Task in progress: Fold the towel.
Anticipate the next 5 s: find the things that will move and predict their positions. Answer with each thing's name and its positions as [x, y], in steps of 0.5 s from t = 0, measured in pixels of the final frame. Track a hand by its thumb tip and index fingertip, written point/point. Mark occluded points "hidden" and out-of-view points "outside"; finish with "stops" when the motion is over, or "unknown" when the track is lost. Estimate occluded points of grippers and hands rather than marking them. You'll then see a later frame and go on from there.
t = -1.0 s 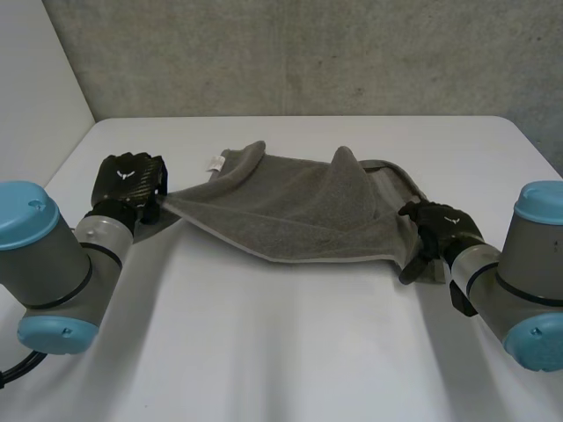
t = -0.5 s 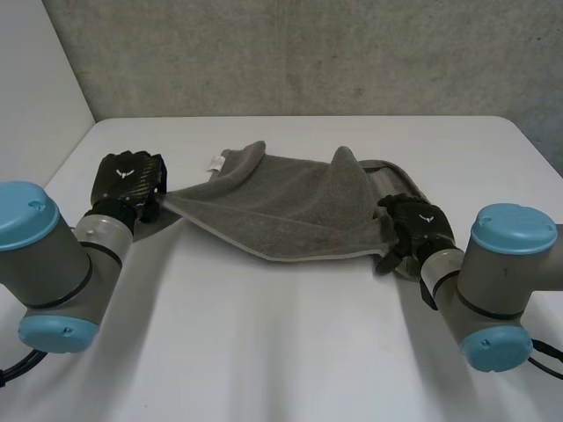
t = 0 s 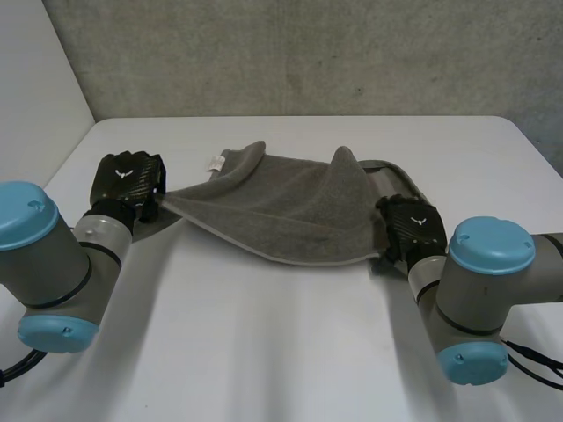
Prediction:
gray towel: [296, 209] [295, 207] [288, 201] [281, 176] [287, 160] [277, 48] [285, 203] [327, 255] [320, 236] [318, 232] [323, 232]
left robot hand: [157, 203]/[163, 190] [150, 200]/[156, 186] [135, 185]/[142, 172] [77, 110]/[92, 95] [130, 88]/[139, 73] [104, 40]/[111, 18] [145, 235]/[154, 220] [132, 255]/[150, 239] [173, 203]/[197, 150] [180, 213]/[202, 139] [177, 225]/[186, 135]
right robot hand: [384, 259]/[378, 207] [413, 244]/[416, 211] [428, 233]/[424, 215] [506, 114]/[497, 95] [462, 69]/[449, 49] [456, 70]/[442, 40] [422, 250]/[406, 230] [484, 253]/[462, 237] [470, 203]/[444, 157] [476, 225]/[451, 159] [496, 265]/[473, 207]

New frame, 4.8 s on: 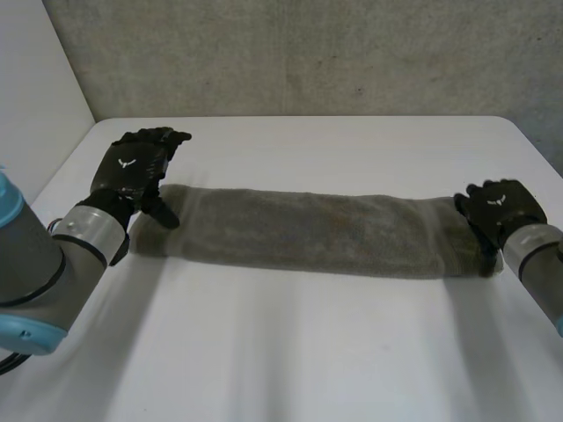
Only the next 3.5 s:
gray towel: [318, 232] [330, 232] [362, 235] [324, 240] [313, 241] [323, 242] [329, 247] [305, 253]
left robot hand: [176, 225]/[190, 136] [177, 226]/[180, 133] [178, 227]/[178, 133] [181, 223]/[182, 129] [213, 219]/[219, 125] [234, 215]/[241, 122] [228, 207]/[234, 112] [229, 195]/[234, 98]
right robot hand: [486, 273]/[457, 200] [510, 254]/[496, 218] [451, 173]/[435, 143] [298, 228]/[269, 178] [340, 265]/[323, 218] [411, 270]/[408, 236] [413, 251]/[406, 214] [363, 237]/[344, 164]

